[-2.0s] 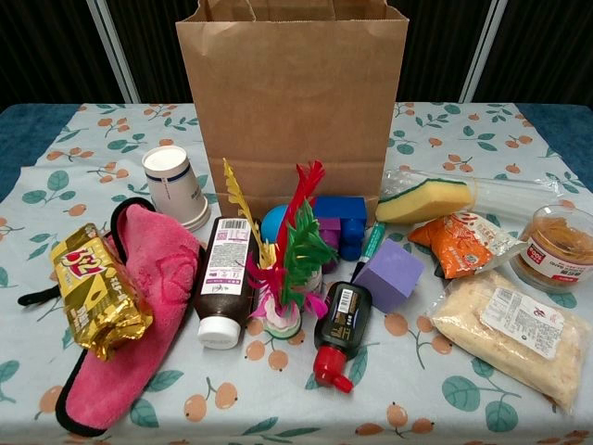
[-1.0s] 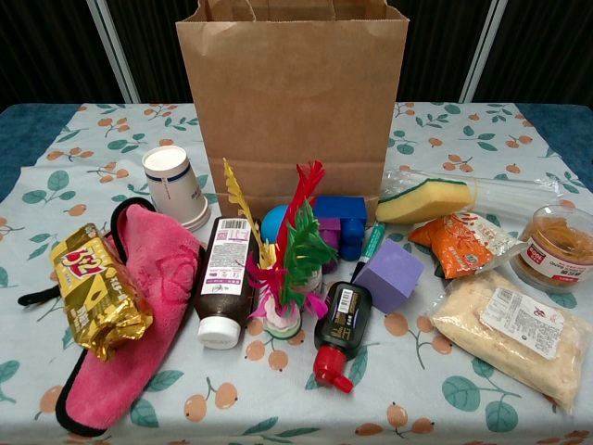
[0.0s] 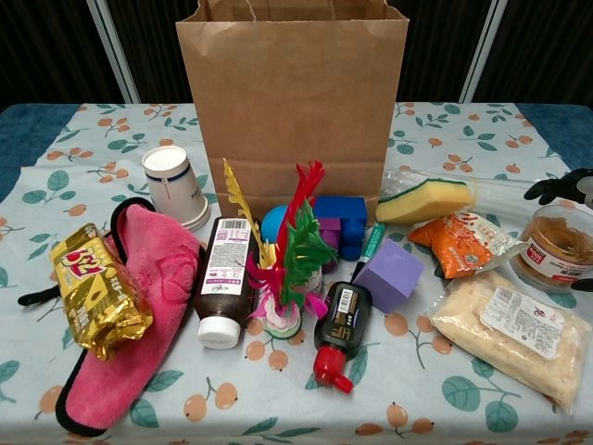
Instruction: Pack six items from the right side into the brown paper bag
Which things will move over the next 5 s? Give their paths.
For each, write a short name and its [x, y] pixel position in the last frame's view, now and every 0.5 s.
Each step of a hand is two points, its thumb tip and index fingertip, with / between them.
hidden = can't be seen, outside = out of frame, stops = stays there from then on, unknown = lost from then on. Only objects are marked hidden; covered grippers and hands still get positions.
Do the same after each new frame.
clear plastic jar with red label: [554, 249] [560, 245] [569, 236] hidden hidden [312, 7] hidden hidden hidden hidden hidden
right robot hand: [574, 286]/[526, 197] [570, 276]/[537, 209] [583, 264]/[553, 199] outside outside [317, 22]/[296, 0] outside outside [549, 168]/[550, 74] [444, 229]/[419, 163] [428, 221]/[423, 184]

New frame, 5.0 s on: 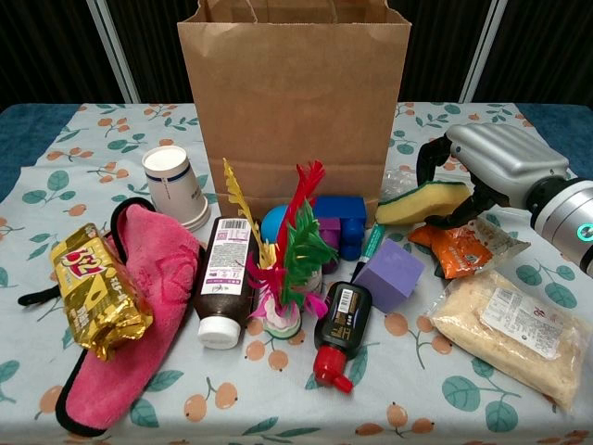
yellow and green sponge: [423, 203] [437, 166] hidden hidden hidden hidden hidden hidden hidden hidden hidden
right robot hand: [428, 221]/[423, 184] [451, 187]/[450, 156] outside outside outside outside outside [587, 218]/[553, 142] [529, 250]/[476, 176] [502, 256]/[448, 192] [484, 257]/[441, 207]

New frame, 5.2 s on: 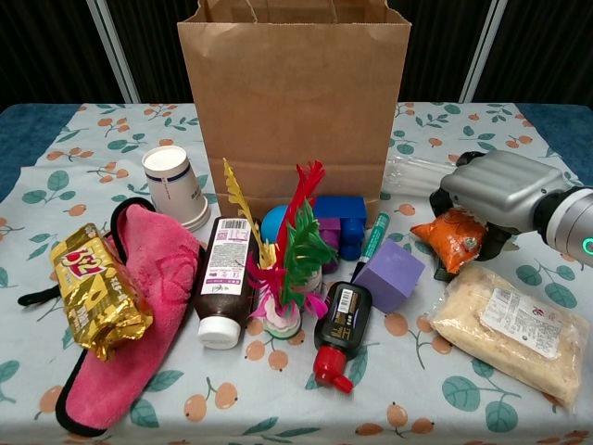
orange snack packet: [461, 238] [479, 162] hidden hidden hidden [320, 3] [314, 9] [315, 10] [315, 10] hidden hidden
right robot hand: [478, 257]/[439, 212] [505, 183]/[459, 133] outside outside outside [341, 18]/[310, 0] [337, 9]/[306, 0] outside outside outside outside

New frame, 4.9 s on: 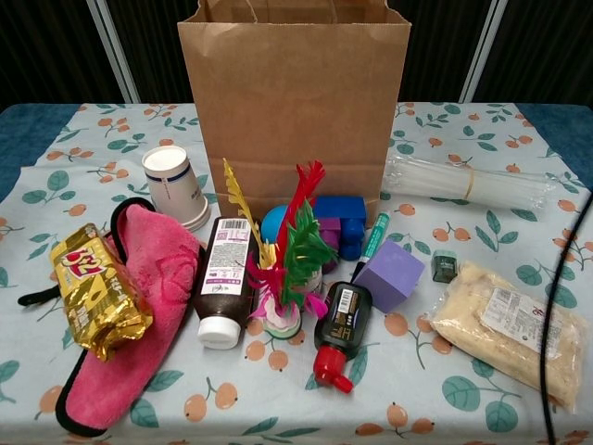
clear bag of breadcrumbs: [512, 335] [512, 335] [512, 335] [512, 335] [510, 332] [499, 317] [486, 299] [483, 298] [484, 299] [487, 305] [494, 285]
small dark green container: [444, 266] [444, 266] [444, 266] [444, 266] [443, 266] [431, 260] [416, 253] stops
right robot hand: outside outside [587, 330]/[552, 214] [576, 391]/[487, 266] [565, 394]/[476, 273] [551, 371]/[471, 256] [543, 354]/[468, 239] [532, 364]/[459, 240] [507, 348]/[455, 240] [494, 337]/[456, 256] [494, 303]/[473, 243]

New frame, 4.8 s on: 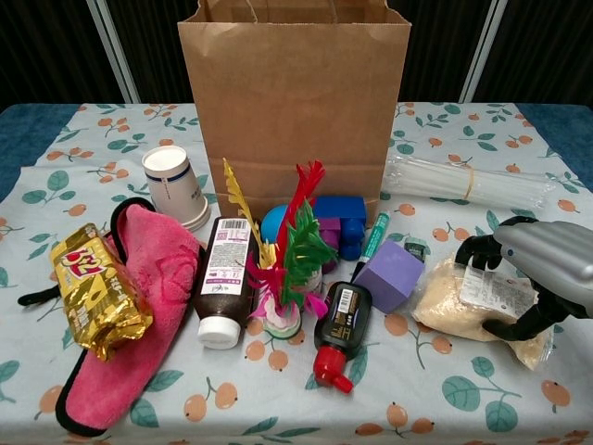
clear bag of breadcrumbs: [484, 307] [512, 246] hidden hidden [274, 7] hidden hidden hidden hidden hidden hidden
bundle of clear straws: [468, 183] [468, 183] [468, 183] [468, 183] [468, 183] [468, 183] [468, 183] [468, 183] [468, 183] [465, 184] [493, 126]
right robot hand: [485, 325]/[460, 265] [511, 261]/[498, 203] outside outside outside outside outside [508, 164]/[501, 111] [473, 192]/[455, 134] [456, 200]/[446, 158] [476, 144]/[470, 95]

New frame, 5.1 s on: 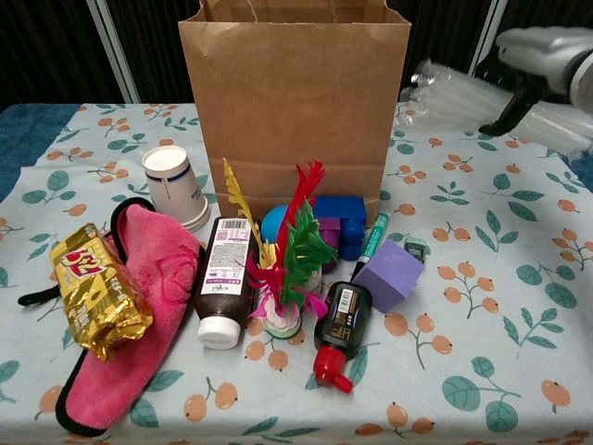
bundle of clear straws: [500, 111] hidden hidden hidden [298, 11] [342, 17] [359, 22] stops
right robot hand: [482, 130]/[476, 78] outside outside outside outside outside outside outside [530, 251]/[459, 188] [466, 290]/[389, 221] [434, 307]/[364, 235]

